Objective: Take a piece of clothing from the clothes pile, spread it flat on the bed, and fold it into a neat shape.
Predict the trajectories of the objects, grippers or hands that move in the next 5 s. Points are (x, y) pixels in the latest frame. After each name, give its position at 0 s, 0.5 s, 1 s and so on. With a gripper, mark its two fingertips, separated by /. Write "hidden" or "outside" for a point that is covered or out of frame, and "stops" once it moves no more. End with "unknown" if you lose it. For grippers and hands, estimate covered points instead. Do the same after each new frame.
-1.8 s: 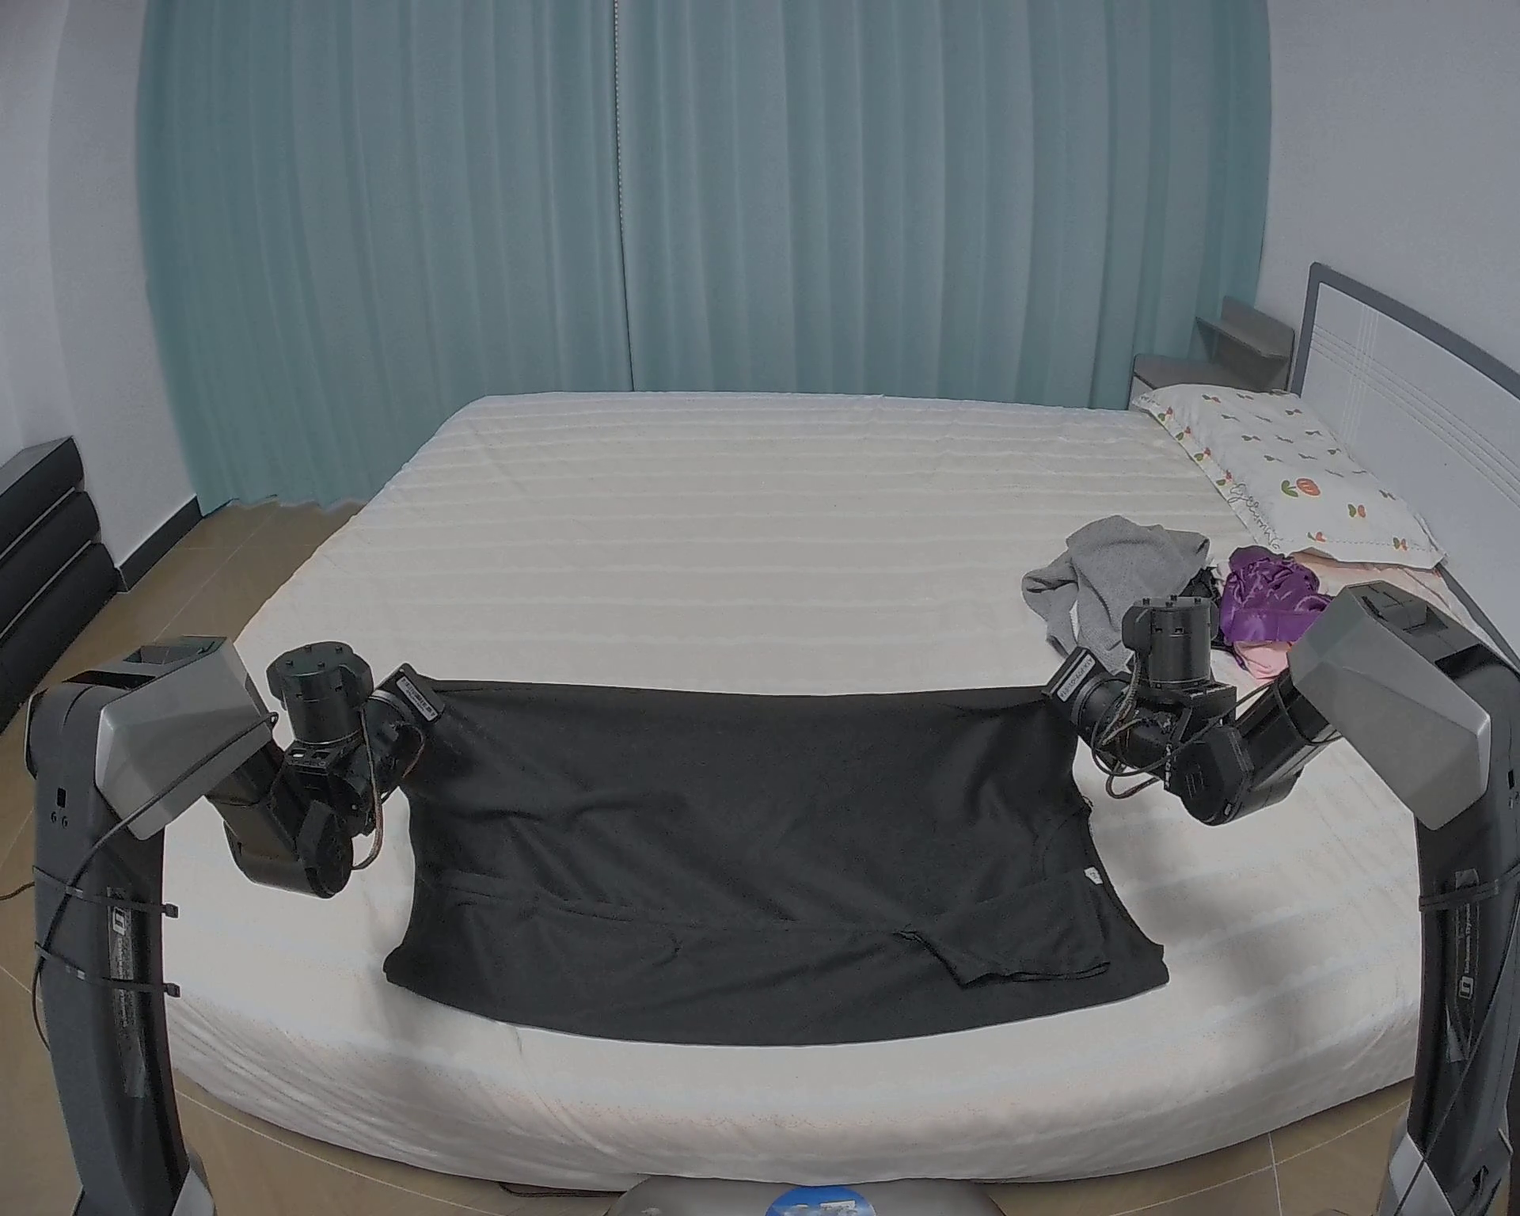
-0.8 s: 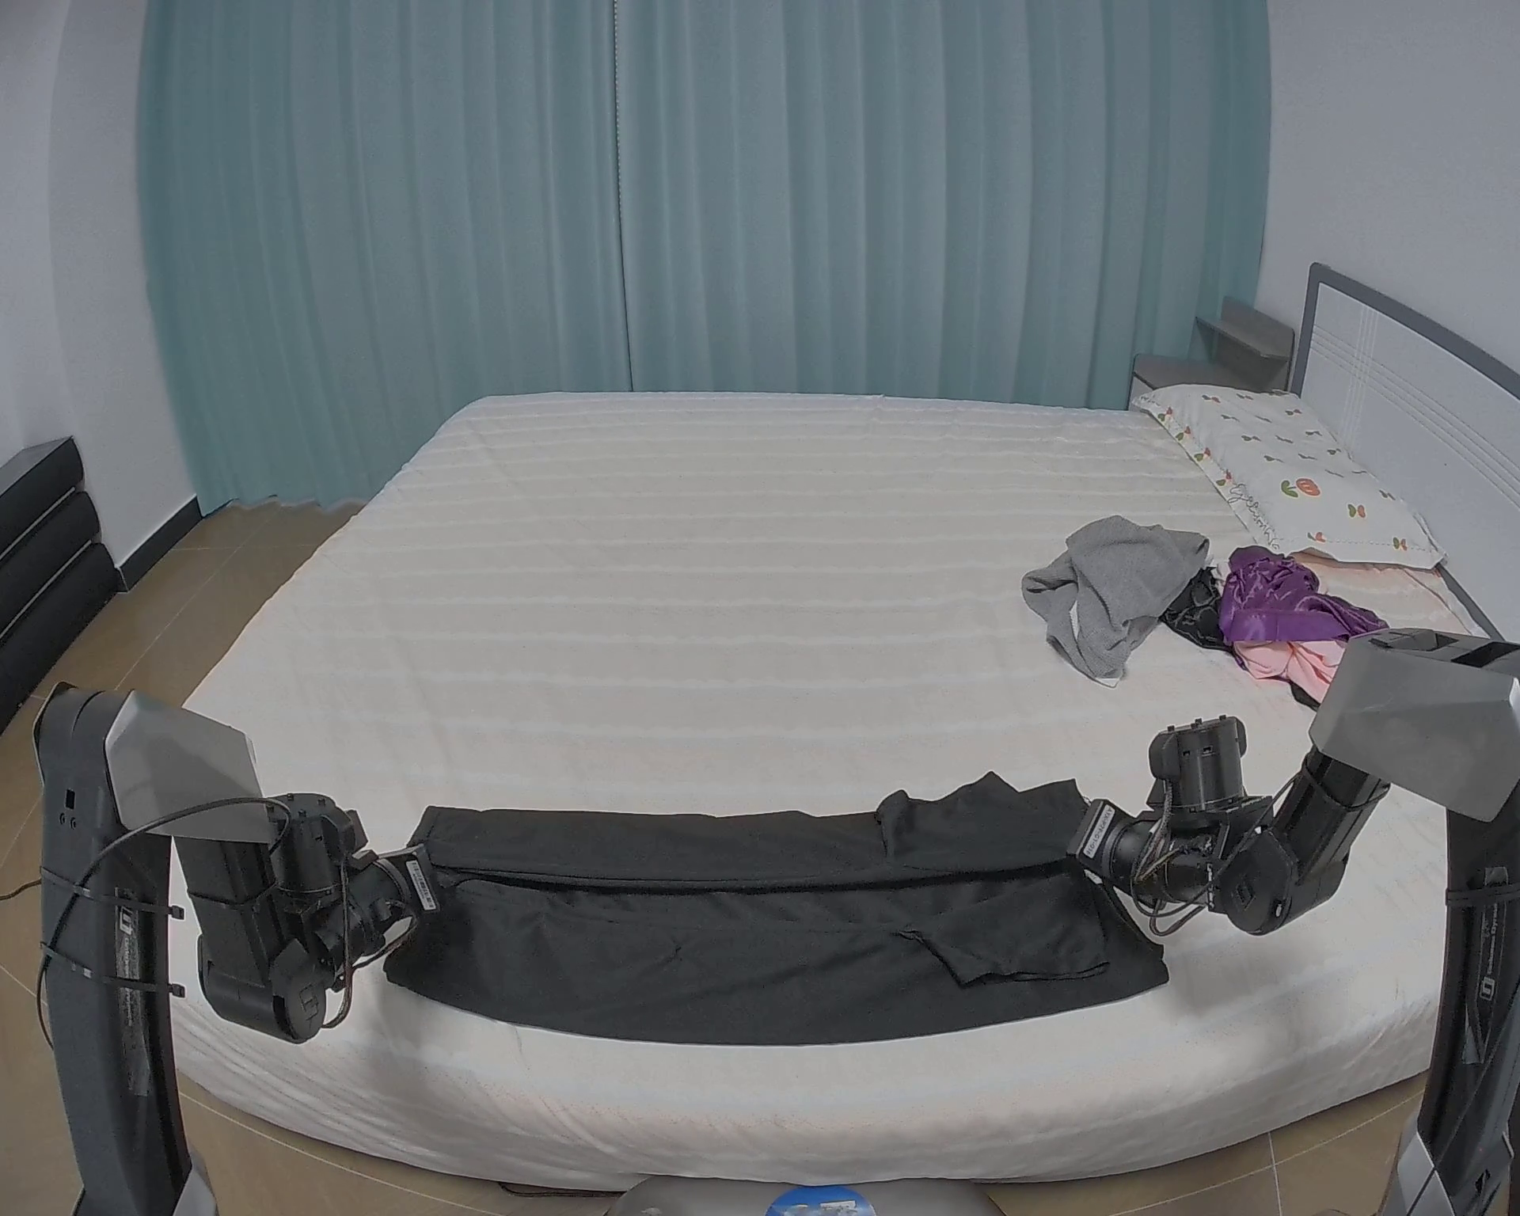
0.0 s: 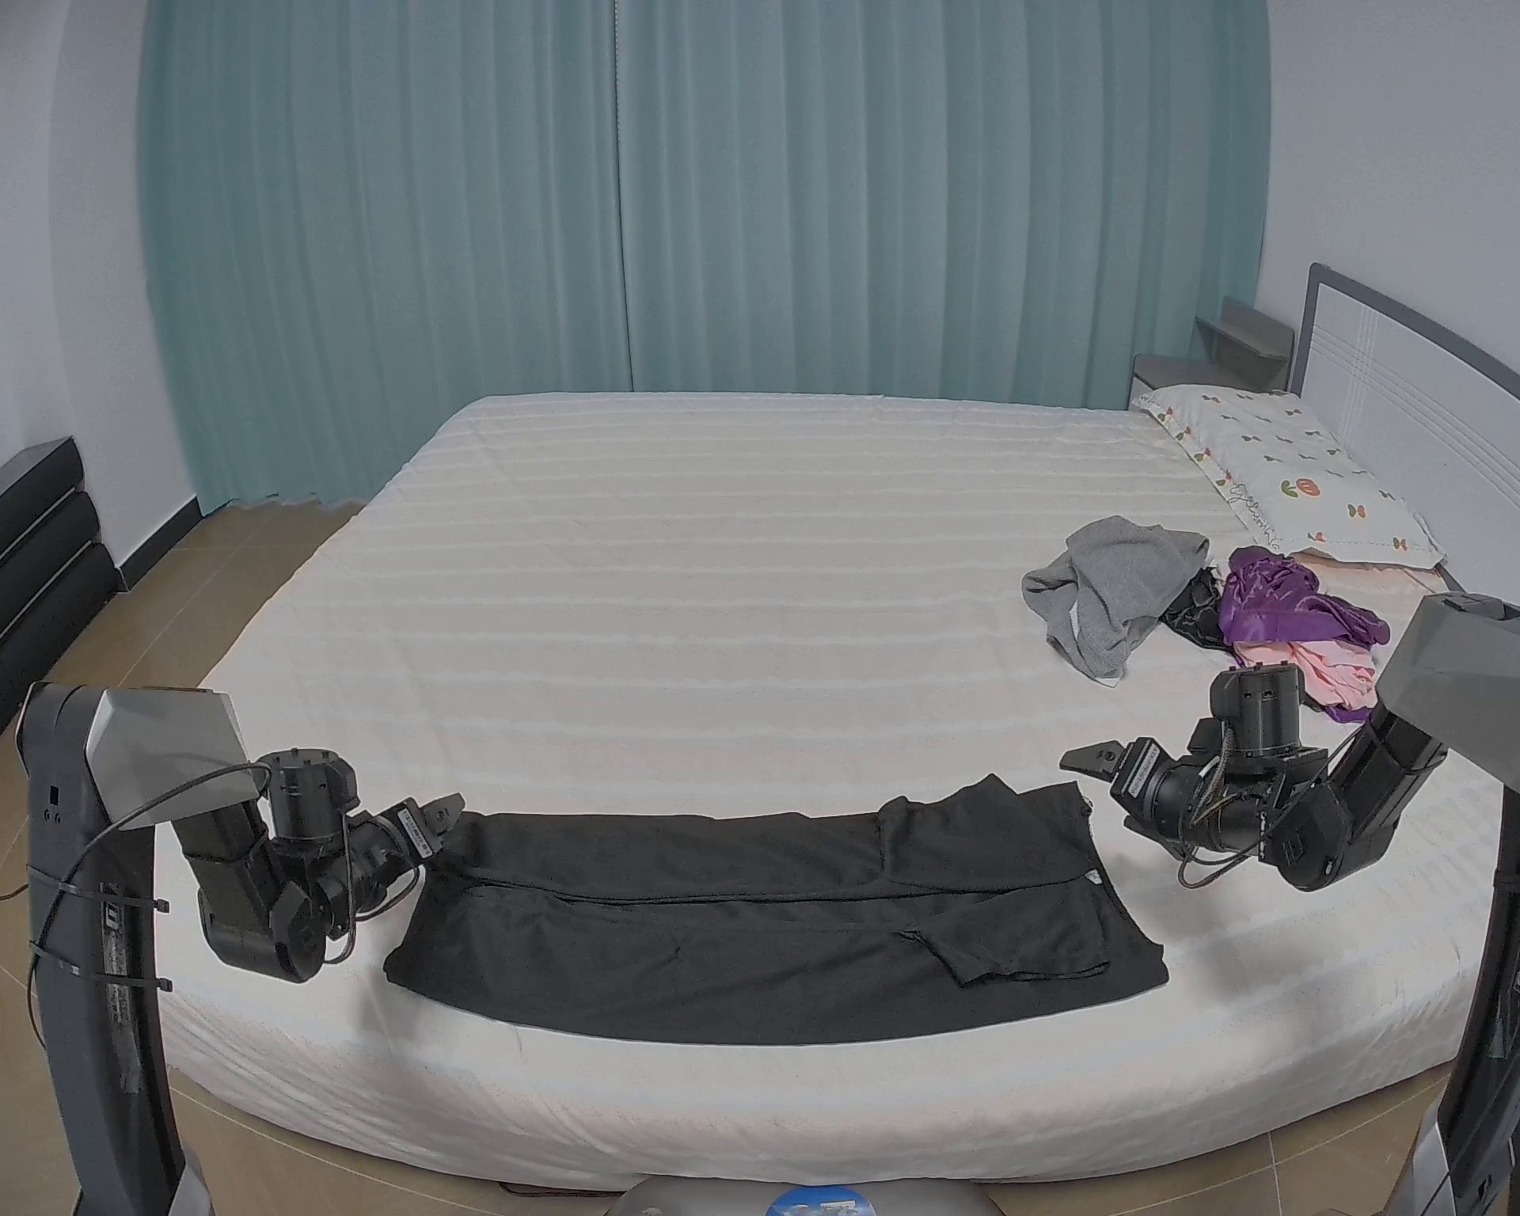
black T-shirt: (777, 919) (777, 919) (772, 914) (772, 916) (772, 917) (774, 893) stops
robot's left gripper: (383, 840)/(457, 803) (423, 837)/(480, 798) (419, 792)/(423, 789) (404, 811)/(435, 782) (371, 850)/(430, 791) (373, 947)/(432, 881) (395, 930)/(461, 868) (398, 929)/(402, 925) (379, 939)/(383, 935) stops
robot's right gripper: (1066, 765)/(1128, 822) (1076, 763)/(1123, 833) (1075, 775)/(1121, 845) (1074, 779)/(1120, 849) (1083, 813)/(1132, 884) (1107, 836)/(1149, 915) (1106, 855)/(1150, 931) (1094, 882)/(1145, 952) (1094, 900)/(1149, 965) (1059, 906)/(1121, 965) (1069, 922)/(1089, 940)

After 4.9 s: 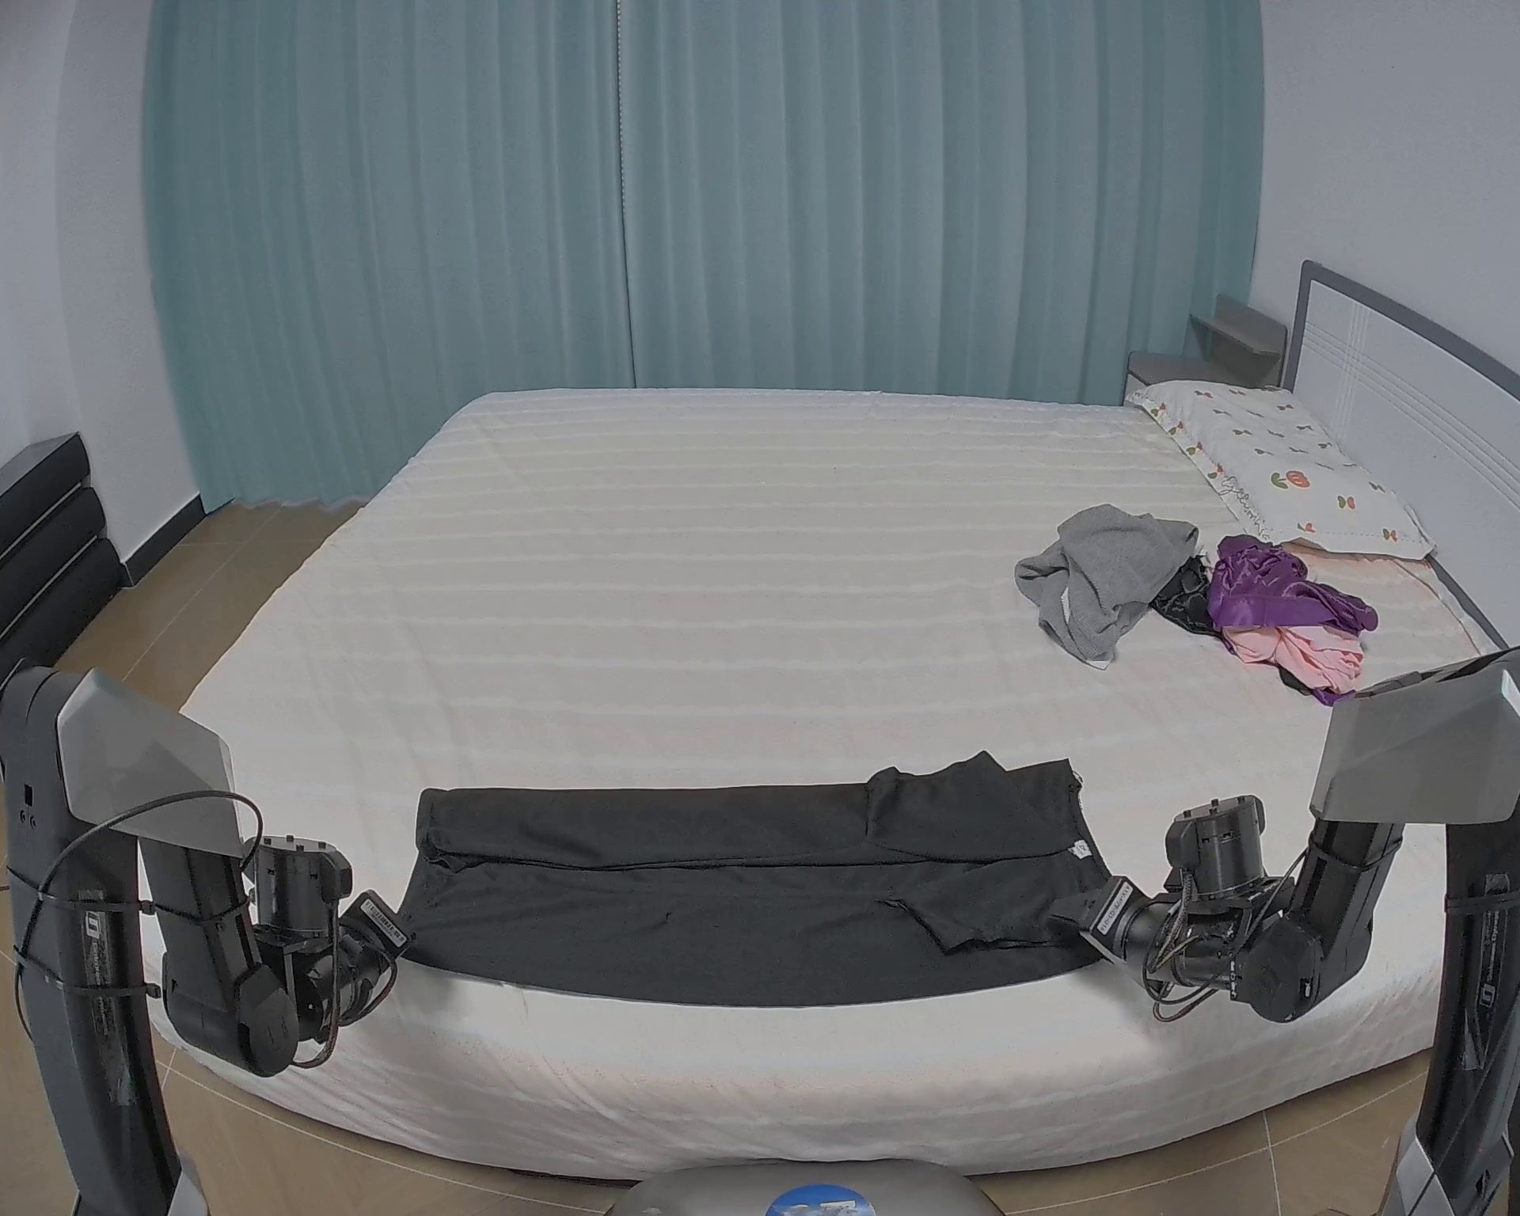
robot's left gripper: (382, 937)/(385, 933) (379, 934)/(383, 930) (373, 951)/(377, 948) (373, 977)/(377, 974) (348, 980)/(415, 918) (359, 908)/(419, 841) (395, 891)/(450, 839) (414, 893)/(417, 890) (402, 890)/(413, 881) (376, 865)/(439, 805) (410, 830)/(476, 778)
robot's right gripper: (1056, 911)/(1102, 950) (1089, 931)/(1093, 934) (1108, 953)/(1112, 956) (1112, 976)/(1119, 980) (1108, 931)/(1181, 975) (1156, 863)/(1217, 919) (1157, 856)/(1214, 916) (1155, 862)/(1212, 922) (1151, 865)/(1209, 924) stops

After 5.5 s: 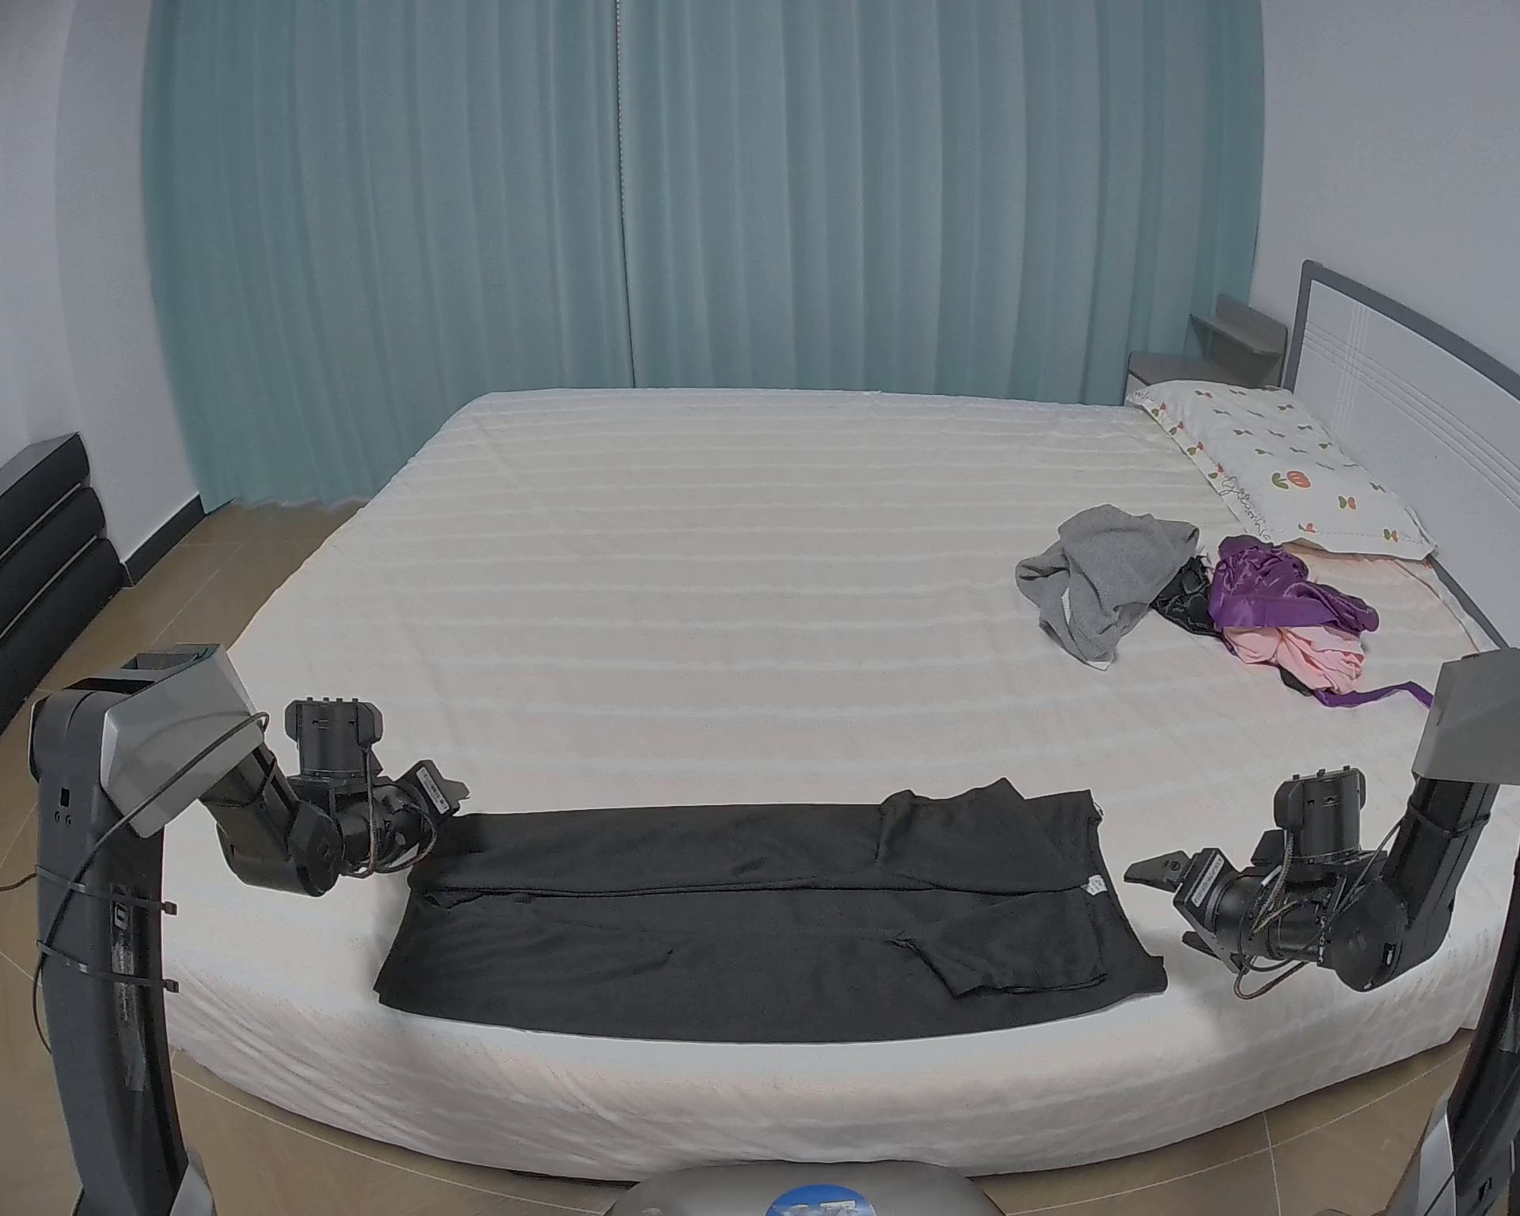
robot's left gripper: (428, 820)/(463, 792) (412, 794)/(416, 790) (407, 800)/(410, 796) (387, 854)/(408, 828) (399, 906)/(463, 864) (416, 908)/(489, 878) (426, 904)/(467, 886) (424, 886)/(428, 884) (418, 889)/(423, 887) (375, 898)/(442, 855) (392, 861)/(458, 822)

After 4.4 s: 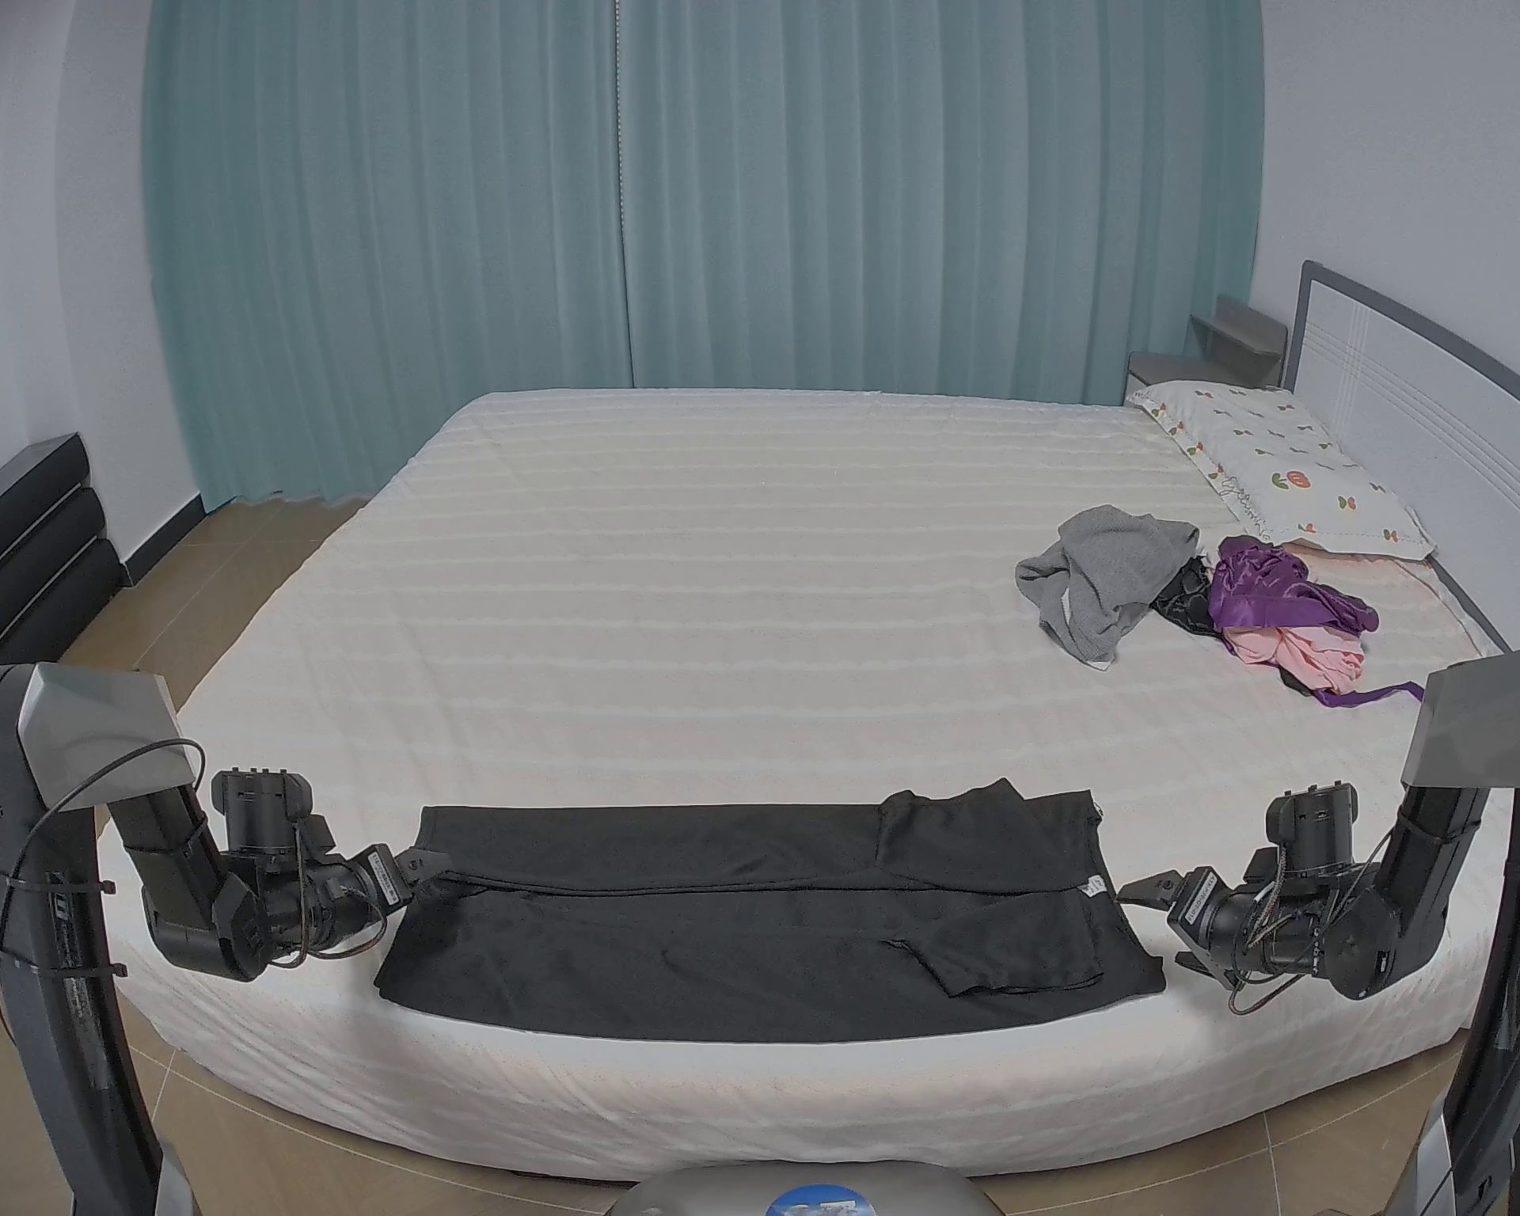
black T-shirt: (769, 917) (769, 917) (769, 917) (769, 917) (768, 914) (767, 912) (768, 905) (773, 890) (762, 882) (715, 883) (658, 881)
robot's left gripper: (379, 905)/(448, 866) (386, 863)/(450, 821) (401, 879)/(474, 853) (422, 891)/(470, 878) (440, 881)/(446, 879) (423, 846)/(429, 843) (425, 855)/(431, 852) (431, 851)/(436, 848) (446, 846)/(452, 843) (463, 826)/(469, 823) (468, 819)/(474, 815)
robot's right gripper: (1122, 897)/(1178, 956) (1125, 894)/(1179, 956) (1126, 894)/(1179, 956) (1125, 896)/(1177, 956) (1126, 897)/(1178, 957) (1126, 897)/(1178, 957) (1139, 879)/(1184, 945) stops

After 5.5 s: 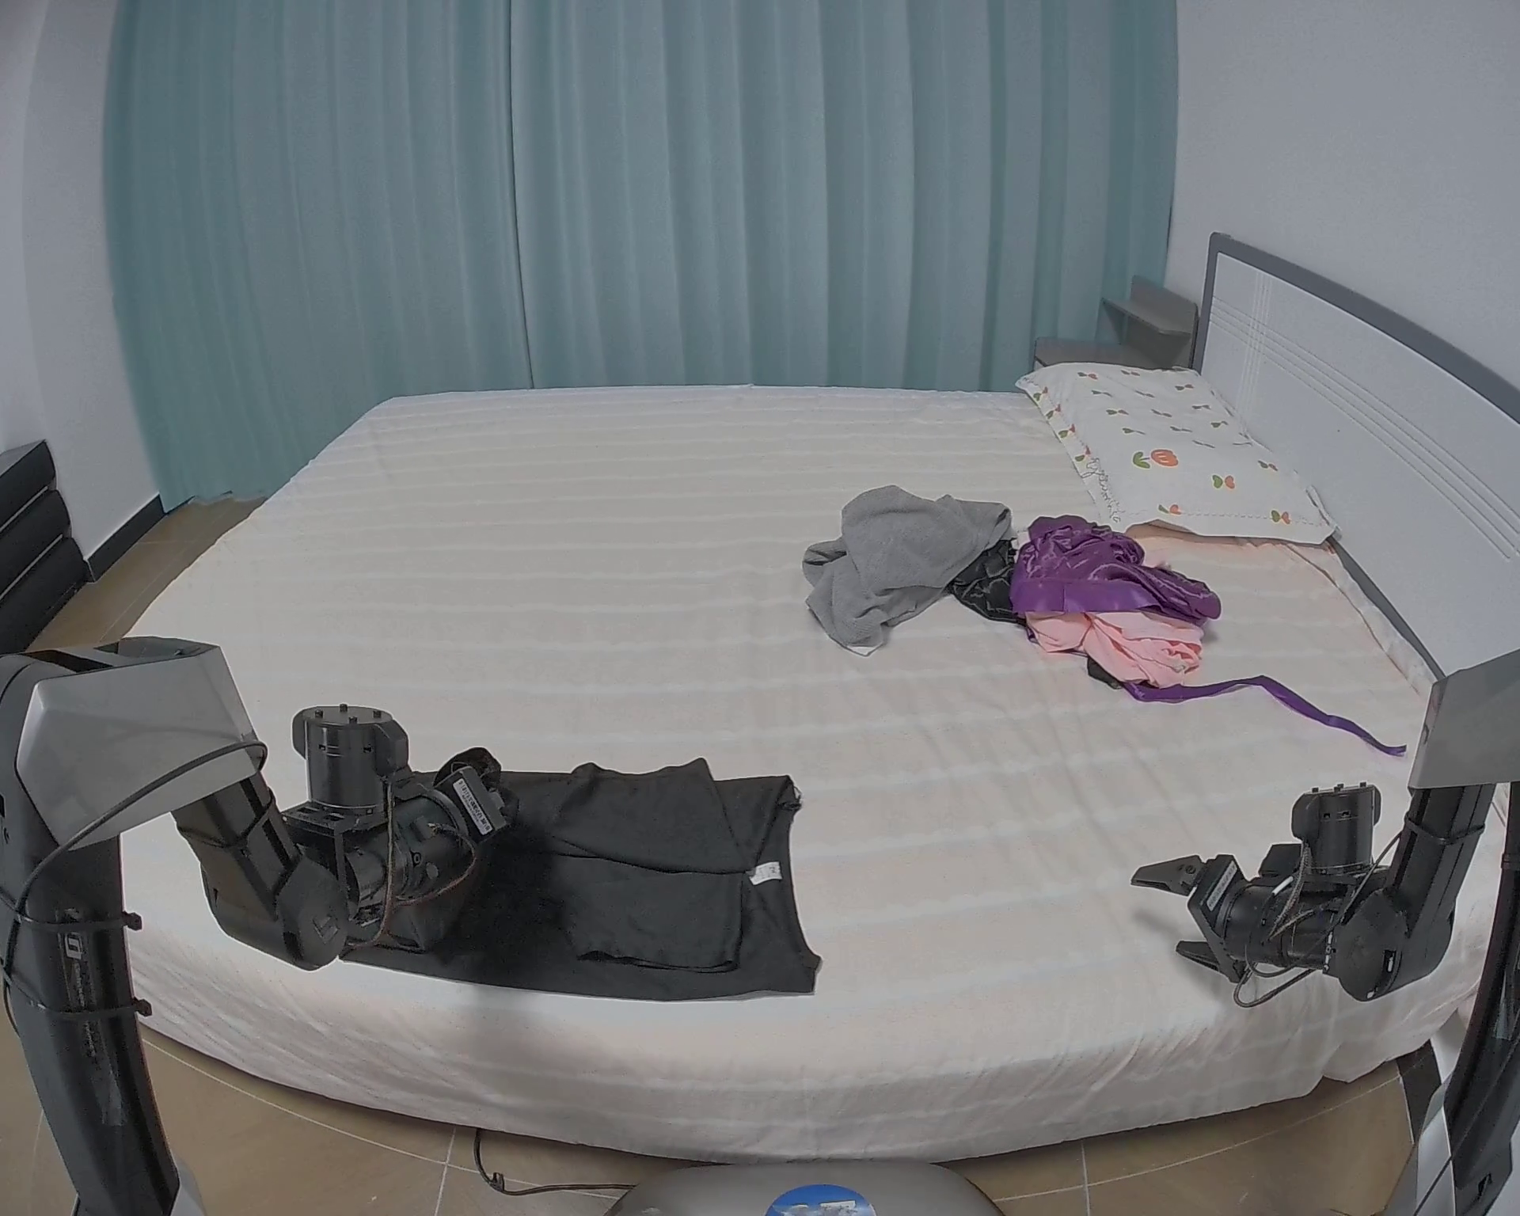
black T-shirt: (582, 879) (506, 876) (485, 881) (465, 885) (463, 886) (511, 892) (608, 899) (684, 904) (739, 908) (795, 911) (817, 912)
robot's left gripper: (491, 808)/(496, 804) (516, 799)/(522, 795) (528, 797)/(535, 792) (494, 826)/(562, 762) (429, 824)/(472, 738) (379, 859)/(409, 768) (363, 863)/(387, 771) (370, 869)/(395, 778) (373, 883)/(403, 795) (375, 890)/(409, 805) (379, 893)/(415, 810)
robot's right gripper: (1138, 879)/(1181, 946) (1137, 879)/(1181, 947) (1137, 880)/(1180, 947) (1137, 881)/(1181, 947) (1103, 878)/(1152, 941) (993, 866)/(1060, 919) (875, 834)/(959, 880) (869, 860)/(956, 897) (897, 892)/(990, 912) (996, 956)/(1094, 946) (957, 882)/(1042, 897)

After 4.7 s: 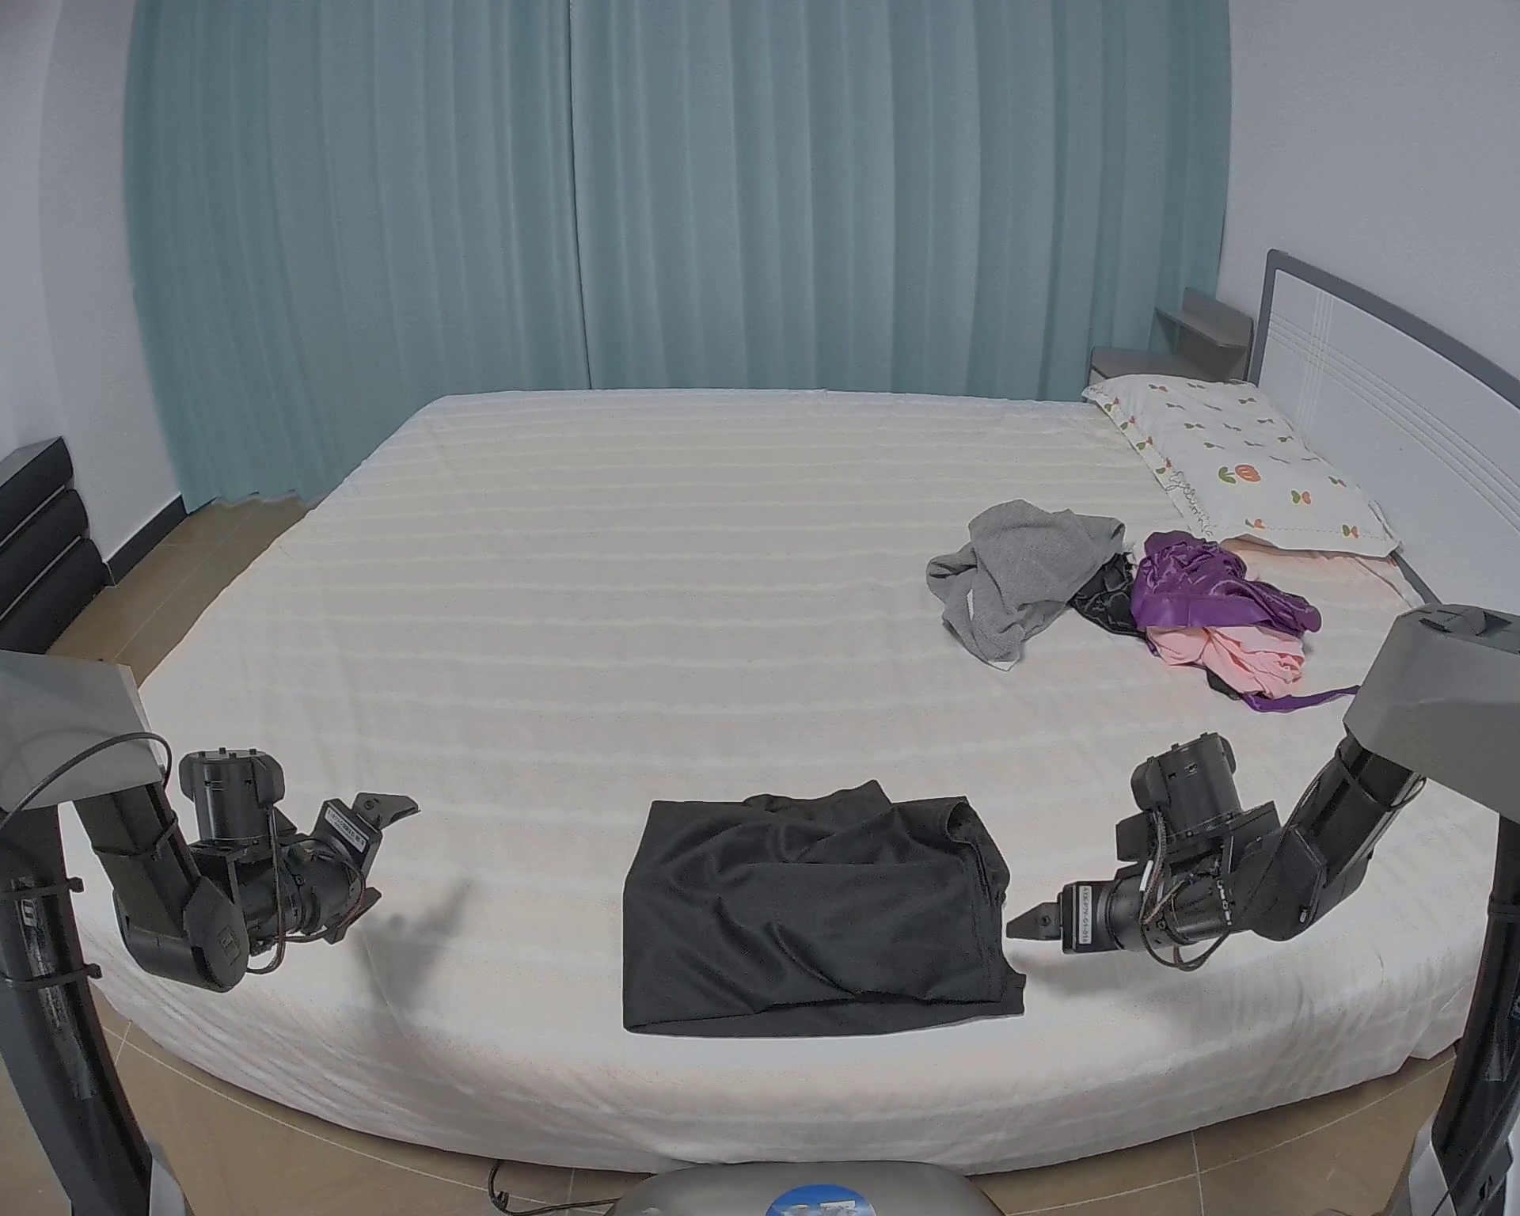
black T-shirt: (817, 912) (817, 912) (817, 912) (819, 912) (825, 914) (828, 936) (830, 964) (831, 986) stops
robot's right gripper: (1013, 931)/(1106, 928) (929, 903)/(1012, 916) (957, 959)/(994, 960) (1011, 962)/(1016, 962) (1031, 971)/(1035, 970) (984, 938)/(1065, 942) (938, 835)/(1014, 865) (932, 849)/(993, 874) (985, 857)/(989, 858) (1015, 843)/(1020, 846) (1027, 845)/(1031, 847)

